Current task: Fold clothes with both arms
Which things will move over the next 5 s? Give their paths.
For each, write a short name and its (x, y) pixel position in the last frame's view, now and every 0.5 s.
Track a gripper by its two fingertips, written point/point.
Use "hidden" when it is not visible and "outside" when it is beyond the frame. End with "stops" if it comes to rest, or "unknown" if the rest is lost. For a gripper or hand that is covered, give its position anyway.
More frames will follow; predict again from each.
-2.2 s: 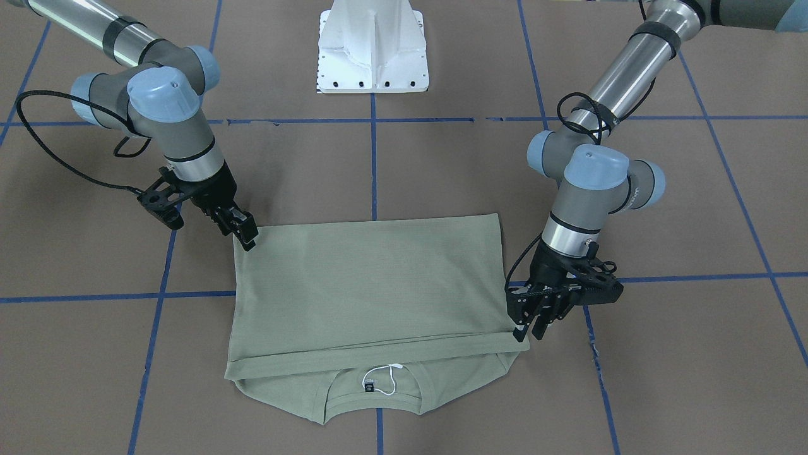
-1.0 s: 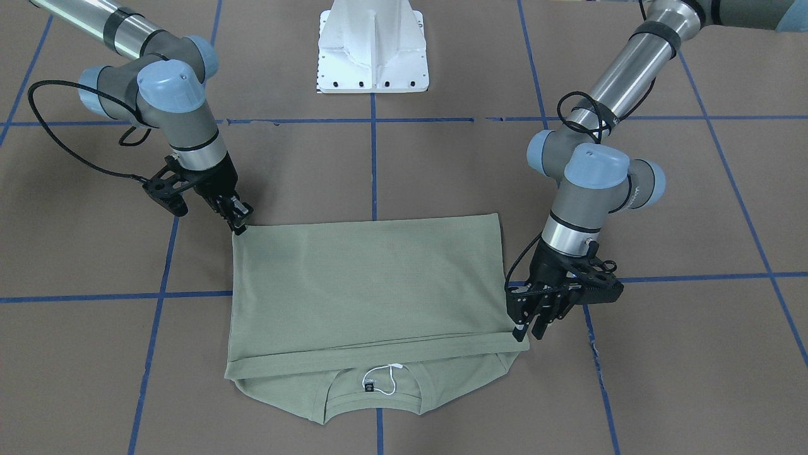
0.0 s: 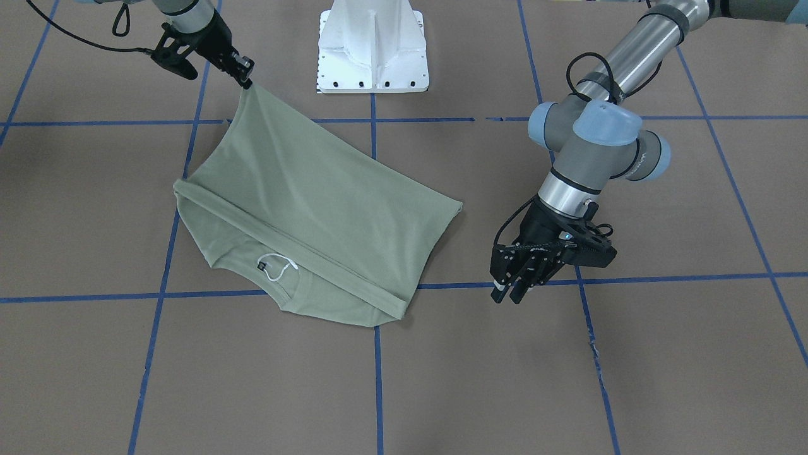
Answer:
green T-shirt: (314, 220) (310, 209) (307, 198) (303, 188) (303, 188) (303, 188) (307, 191) (331, 204) (351, 240) (367, 266) (368, 269)
robot's left gripper: (515, 305)/(497, 304) (480, 245)/(463, 243) (448, 188)/(430, 188) (435, 178)/(417, 180) (446, 184)/(428, 187) (449, 190)/(434, 193) (447, 199)/(446, 200) (470, 247)/(469, 247) (469, 337)/(468, 337) (464, 387)/(463, 388) (483, 343)/(469, 346)
robot's right gripper: (249, 87)/(248, 87) (267, 47)/(255, 42) (263, 85)/(234, 70) (267, 129)/(239, 114) (265, 138)/(237, 124) (263, 142)/(236, 126) (262, 144)/(235, 128) (261, 146)/(234, 130) (261, 152)/(235, 138) (272, 157)/(245, 143) (304, 158)/(270, 148)

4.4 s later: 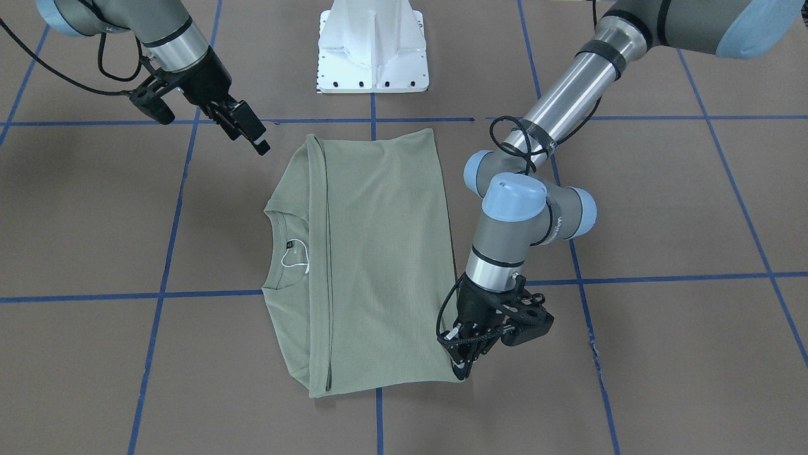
robot's left gripper: (462, 383)/(461, 383) (478, 365)/(466, 369) (491, 309)/(478, 310) (497, 303)/(483, 304) (497, 301)/(483, 302) (493, 297)/(479, 298) (486, 290)/(471, 290) (490, 284)/(475, 283) (497, 273)/(482, 272) stops
robot's right gripper: (268, 155)/(242, 141) (293, 159)/(262, 148) (326, 154)/(285, 149) (342, 153)/(300, 153) (336, 155)/(296, 157) (304, 154)/(265, 158) (265, 147)/(225, 153) (288, 161)/(244, 167) (321, 192)/(278, 200) (326, 206)/(284, 214) (296, 221)/(252, 228)

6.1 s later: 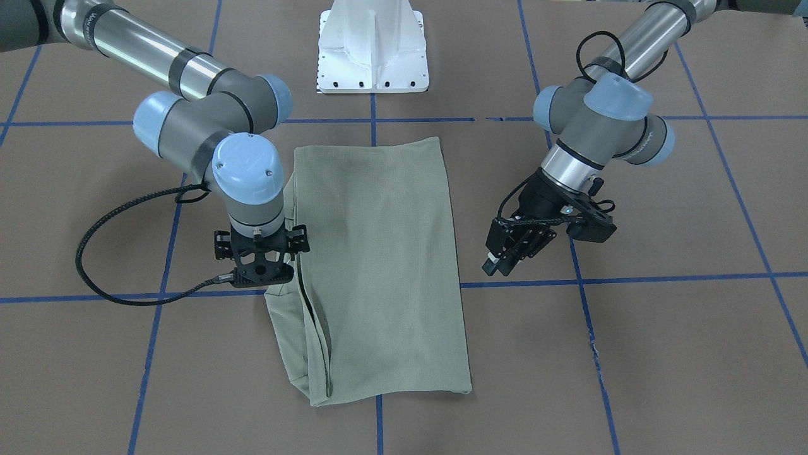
robot's left gripper: (502, 274)/(488, 273) (507, 273)/(493, 273) (508, 267)/(494, 266) (506, 264)/(492, 264) (504, 262)/(490, 261) stops
robot's right gripper: (294, 261)/(246, 266) (315, 292)/(266, 296) (288, 318)/(238, 322) (277, 323)/(224, 326) (320, 250)/(275, 241) (337, 192)/(301, 178) (324, 173)/(291, 158) (328, 165)/(296, 150) stops

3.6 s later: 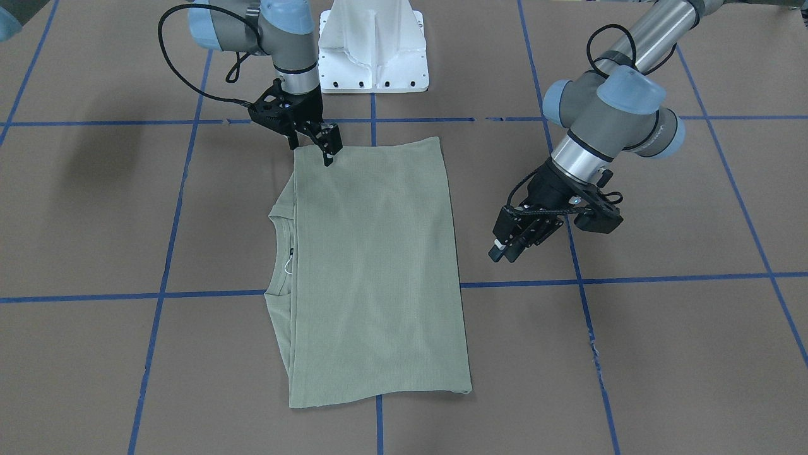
robot's left gripper: (508, 260)/(493, 260) (508, 260)/(493, 260) (507, 259)/(492, 258) (506, 258)/(491, 257) (505, 257)/(490, 256) (507, 256)/(492, 255) (511, 255)/(496, 254) (511, 255)/(496, 254) (511, 255)/(496, 254) (511, 251)/(495, 250) (490, 199)/(475, 197)
robot's right gripper: (329, 164)/(297, 149) (330, 163)/(298, 148) (328, 165)/(297, 150) (324, 167)/(299, 154) (322, 166)/(298, 154) (323, 165)/(301, 153) (321, 166)/(303, 157) (313, 164)/(310, 163) (313, 165)/(311, 163) (315, 161)/(313, 160) (314, 158)/(311, 156)

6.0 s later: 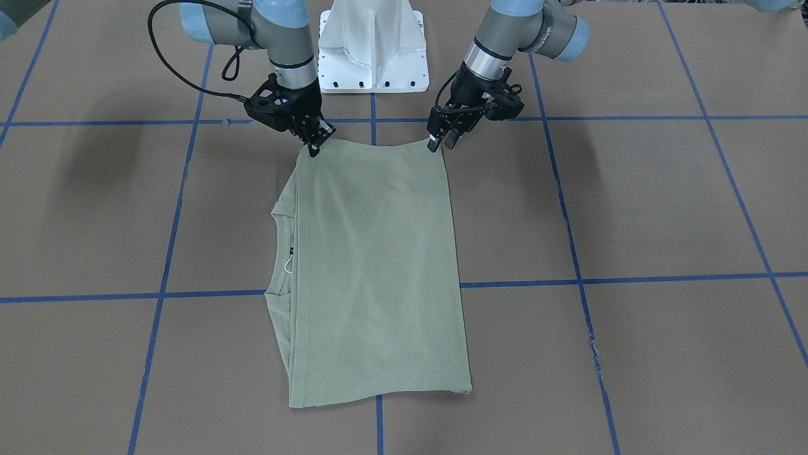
green T-shirt: (371, 273) (371, 273) (371, 273) (371, 271) (372, 251) (372, 231) (372, 217) (371, 226) (371, 236) (370, 244) (371, 247)
robot's left gripper: (448, 151)/(431, 153) (444, 145)/(428, 147) (442, 144)/(427, 146) (436, 145)/(428, 146) (440, 139)/(440, 139) (439, 99)/(438, 99) (421, 67)/(421, 68) (418, 75)/(418, 75) (441, 139)/(440, 139) (447, 196)/(446, 196) (454, 238)/(453, 238)
robot's right gripper: (315, 155)/(313, 153) (316, 154)/(313, 153) (316, 155)/(313, 153) (316, 154)/(314, 153) (317, 149)/(314, 148) (328, 108)/(326, 107) (317, 82)/(315, 81) (316, 102)/(313, 101) (305, 170)/(303, 169) (306, 234)/(303, 232) (308, 267)/(305, 265)

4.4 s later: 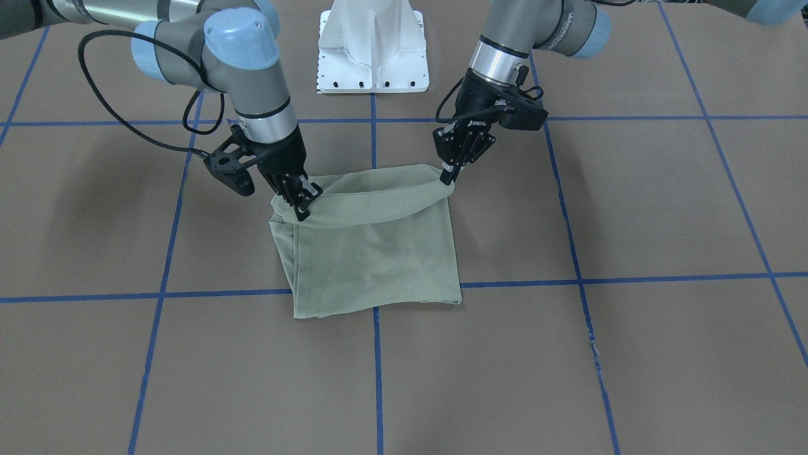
robot's left gripper: (447, 183)/(446, 183) (453, 227)/(452, 227) (475, 289)/(473, 289) (509, 310)/(490, 312) (553, 304)/(533, 302) (676, 282)/(655, 275) (805, 242)/(780, 235) outside outside/(802, 193) outside outside
robot's right gripper: (304, 217)/(301, 215) (309, 260)/(306, 258) (301, 309)/(283, 299) (254, 349)/(209, 332) (143, 344)/(93, 336) outside outside outside outside outside outside

